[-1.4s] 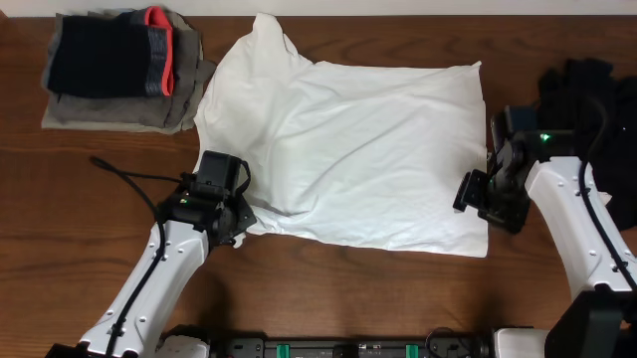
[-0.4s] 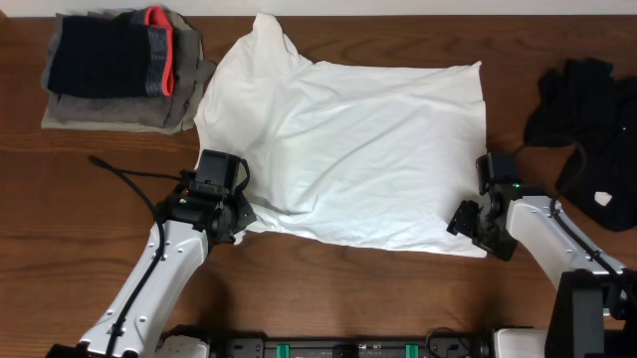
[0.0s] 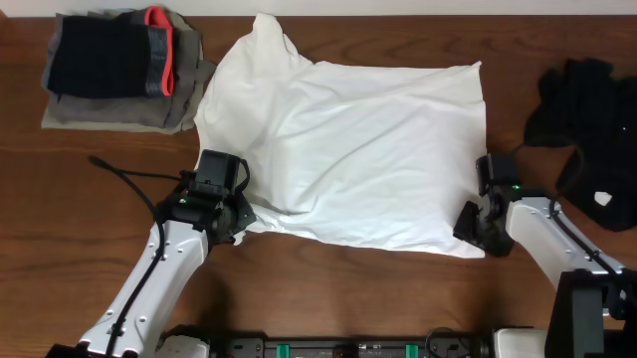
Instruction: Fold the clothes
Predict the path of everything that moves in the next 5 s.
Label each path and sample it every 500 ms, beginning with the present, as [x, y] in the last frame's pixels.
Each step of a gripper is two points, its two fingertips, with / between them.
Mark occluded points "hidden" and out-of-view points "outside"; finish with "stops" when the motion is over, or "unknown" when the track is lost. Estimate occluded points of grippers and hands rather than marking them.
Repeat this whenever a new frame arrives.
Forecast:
white t-shirt: [341, 151] [345, 149] [348, 147] [351, 145] stops
robot's left gripper: [233, 216]/[234, 215] [232, 217]/[233, 217] [222, 209]/[223, 209] [212, 197]/[213, 197] [223, 170]/[224, 170] [241, 149]/[242, 148] [246, 134]/[247, 133] [250, 122]/[252, 121] [222, 119]/[266, 113] [214, 129]/[260, 124] [215, 131]/[261, 126]
robot's right gripper: [464, 235]/[483, 245] [472, 242]/[472, 242] [498, 216]/[498, 216] [510, 218]/[511, 218] [505, 208]/[505, 208] [502, 194]/[503, 195] [499, 181]/[501, 182] [502, 163]/[506, 165] [488, 174]/[496, 178] [465, 187]/[479, 192] [467, 189]/[483, 195]

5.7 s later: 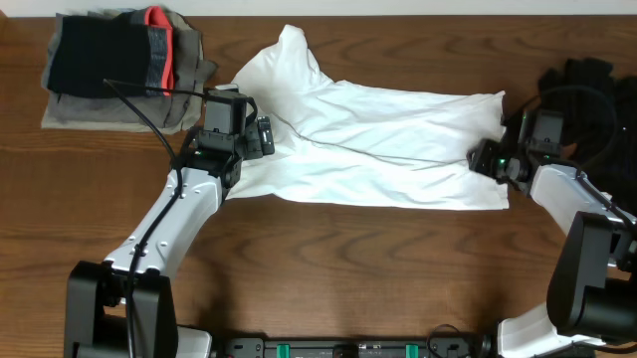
robot's left gripper: [215, 131]/[261, 126] [215, 130]/[261, 126] [224, 44]/[276, 50] [261, 20]/[303, 32] [258, 28]/[297, 39] [268, 41]/[289, 47] [271, 41]/[280, 44] [267, 30]/[274, 32] [243, 30]/[270, 37] [258, 46]/[284, 54] [264, 50]/[277, 54]
robot's right gripper: [469, 152]/[485, 158] [483, 111]/[500, 117] [504, 65]/[528, 70] [488, 81]/[513, 84] [475, 79]/[501, 82] [470, 80]/[495, 81] [470, 80]/[496, 81] [469, 81]/[495, 83] [459, 82]/[487, 83] stops

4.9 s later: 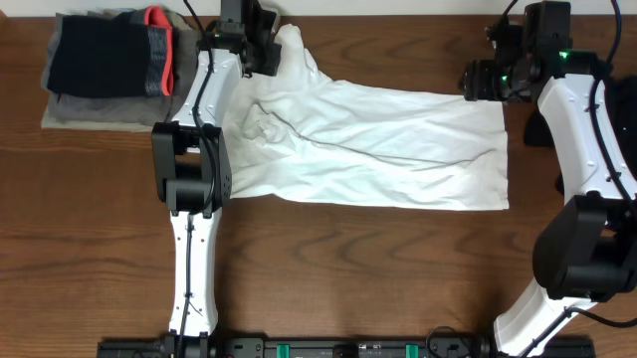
white t-shirt: [350, 140] [350, 140] [350, 140] [349, 140] [349, 140] [349, 140] [349, 142] [353, 149] [357, 159] [358, 163] [360, 169]
robot's left gripper: [263, 51]/[279, 56] [268, 51]/[269, 52] [266, 61]/[267, 61] [262, 41]/[263, 41] [262, 41]/[263, 41] [260, 41]/[260, 41] [255, 48]/[256, 48] [247, 86]/[248, 86] [241, 127]/[242, 127] [238, 147]/[239, 148] [231, 188]/[233, 188]
robot's right gripper: [459, 84]/[488, 84] [460, 84]/[490, 85] [462, 88]/[491, 89] [486, 100]/[511, 105] [479, 94]/[501, 100] [490, 94]/[490, 95] [495, 99]/[495, 99] [490, 113]/[490, 113] stops

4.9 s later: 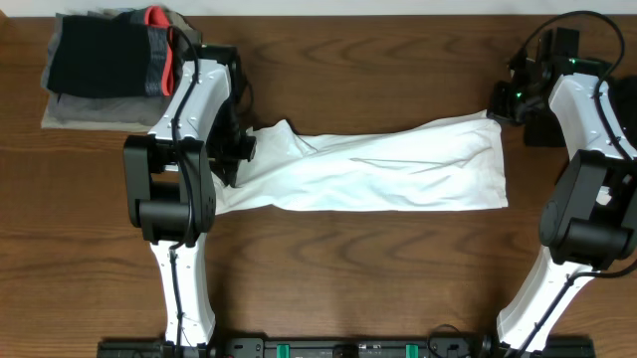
white t-shirt: [360, 169] [360, 169] [356, 171] [356, 175] [357, 177] [358, 178] [362, 175] [372, 168] [383, 160] [358, 162] [341, 164]
robot's left gripper: [231, 187]/[232, 187] [211, 181]/[255, 185] [191, 143]/[239, 145] [161, 132]/[211, 128] [161, 125]/[211, 122] [161, 125]/[211, 121] [161, 122]/[211, 119] [161, 121]/[211, 118] [161, 119]/[210, 115] [161, 114]/[210, 110] [161, 112]/[210, 108]
robot's right gripper: [491, 114]/[491, 114] [491, 114]/[491, 114] [493, 138]/[493, 138] [511, 154]/[511, 154] [509, 191]/[528, 200] [498, 175]/[531, 190] [490, 184]/[503, 189] [504, 162]/[504, 163] [525, 122]/[525, 122] [427, 121]/[427, 121] [368, 135]/[369, 135]

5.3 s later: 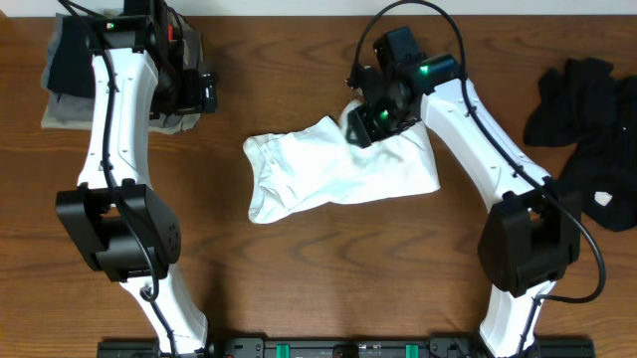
white t-shirt: [338, 165] [338, 165] [338, 165] [338, 165] [338, 165] [340, 165] [341, 166] [325, 168] [307, 164] [290, 158] [283, 155]
robot's left gripper: [161, 112]/[210, 108] [161, 110]/[210, 107] [161, 109]/[210, 106] [180, 122]/[225, 117] [225, 164]/[261, 153] [248, 173]/[279, 170] [274, 173]/[289, 174] [260, 179]/[260, 179] [241, 160]/[242, 160] [228, 145]/[228, 145] [227, 144]/[228, 143]
robot's right gripper: [344, 140]/[371, 130] [353, 141]/[365, 136] [332, 151]/[340, 147] [317, 145]/[340, 132] [337, 85]/[369, 70] [357, 83]/[389, 71] [357, 85]/[390, 73] [375, 87]/[379, 86] [359, 138]/[359, 138] [373, 136]/[373, 136] [360, 150]/[360, 150]

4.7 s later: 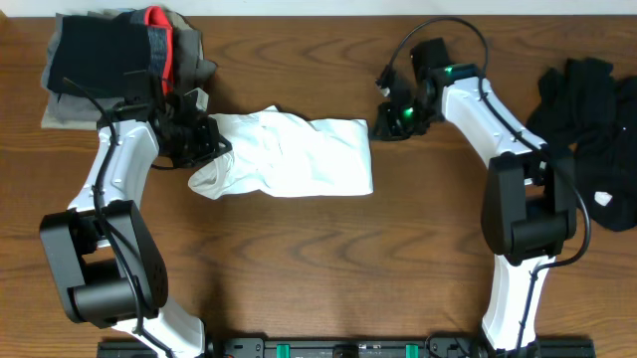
white t-shirt: [284, 155] [283, 154] [316, 154] [327, 152] [327, 150] [324, 149] [324, 149] [324, 149] [332, 146] [341, 141] [343, 140]
robot's left gripper: [227, 145]/[228, 144] [228, 140]/[229, 140] [308, 126]/[309, 126] [358, 139]/[359, 140] [338, 134]/[379, 147] [326, 115]/[369, 127] [190, 90]/[241, 82] [187, 96]/[237, 87] [181, 97]/[232, 86] [177, 98]/[229, 86] [165, 100]/[219, 87]
robot's right gripper: [367, 137]/[367, 137] [359, 156]/[359, 156] [354, 163]/[354, 163] [353, 164]/[353, 164] [362, 149]/[362, 149] [387, 106]/[390, 106] [342, 121]/[360, 114] [340, 117]/[340, 117] [383, 107]/[384, 107] [378, 98]/[397, 95] [330, 129]/[347, 125]

